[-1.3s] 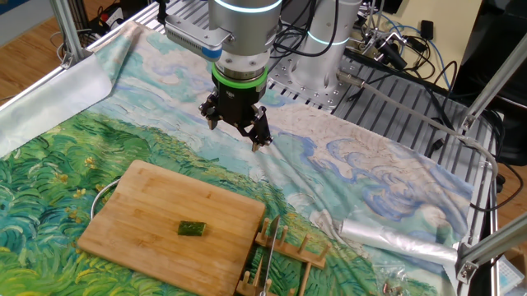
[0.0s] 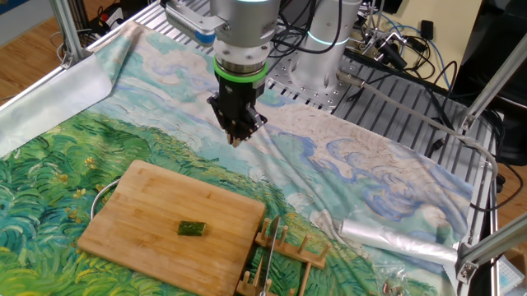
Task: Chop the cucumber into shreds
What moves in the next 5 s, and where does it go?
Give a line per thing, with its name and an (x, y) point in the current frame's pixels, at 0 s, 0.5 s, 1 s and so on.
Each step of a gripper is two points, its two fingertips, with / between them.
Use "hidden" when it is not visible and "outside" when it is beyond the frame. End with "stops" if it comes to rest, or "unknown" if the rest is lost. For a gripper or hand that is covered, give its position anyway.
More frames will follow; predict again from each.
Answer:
gripper: (237, 142)/(233, 139) (237, 149)/(237, 149) (234, 171)/(234, 171) (230, 201)/(230, 201) (232, 209)/(232, 209) (232, 208)/(232, 208) (232, 209)/(232, 209) (237, 211)/(229, 208) (270, 246)/(241, 233) (272, 265)/(252, 257) (275, 265)/(256, 256)

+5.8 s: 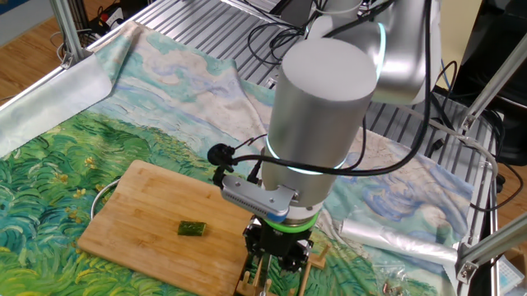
steel knife: (268, 266) (268, 266) (268, 266) (268, 266) (268, 266) (268, 268) (266, 273) (265, 274) (264, 275) (254, 271) (220, 260)
gripper: (282, 269)/(263, 261) (280, 276)/(261, 268) (279, 278)/(260, 270) (279, 277)/(260, 270) (280, 272)/(262, 265) (276, 270)/(266, 267) (271, 269)/(270, 269) (272, 270)/(272, 270) (276, 262)/(275, 262) (270, 247)/(270, 246) (238, 233)/(238, 233)

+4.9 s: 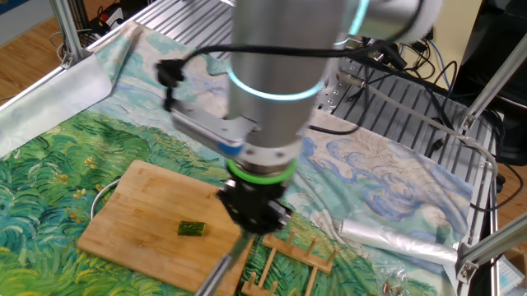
steel knife: (228, 261) (194, 257) (181, 252) stops
gripper: (250, 235)/(249, 235) (215, 230)/(215, 230) (196, 228)/(195, 228) (200, 226)/(199, 225) (199, 226)/(198, 225) (199, 224)/(199, 224) (199, 225)/(199, 225) (200, 229)/(200, 229) (200, 228)/(200, 228) (200, 228)/(199, 228) (199, 224)/(198, 224)

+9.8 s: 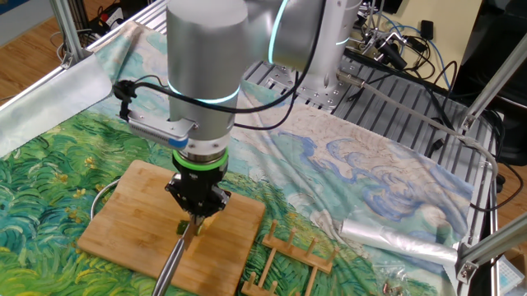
steel knife: (179, 246) (179, 248) (176, 245) (173, 243) stops

